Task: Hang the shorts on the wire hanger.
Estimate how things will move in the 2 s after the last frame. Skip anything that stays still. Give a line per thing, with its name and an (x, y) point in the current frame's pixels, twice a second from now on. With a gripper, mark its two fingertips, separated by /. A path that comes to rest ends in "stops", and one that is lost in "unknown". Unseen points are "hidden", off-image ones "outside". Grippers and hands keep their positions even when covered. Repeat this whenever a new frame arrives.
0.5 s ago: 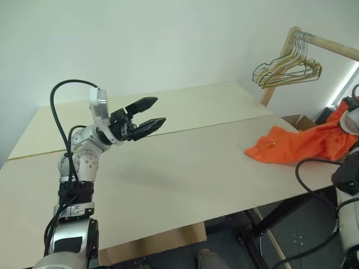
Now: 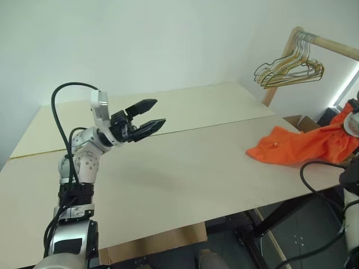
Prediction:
orange shorts: (311, 143) (312, 148) (312, 149) (313, 151) (322, 157)
left gripper: (157, 100)/(166, 120) (157, 101)/(166, 121) (158, 103)/(166, 122) (146, 105)/(157, 124) (115, 113)/(130, 131)
right gripper: (351, 113)/(354, 119) outside outside (328, 79)/(335, 94) (277, 90)/(284, 103)

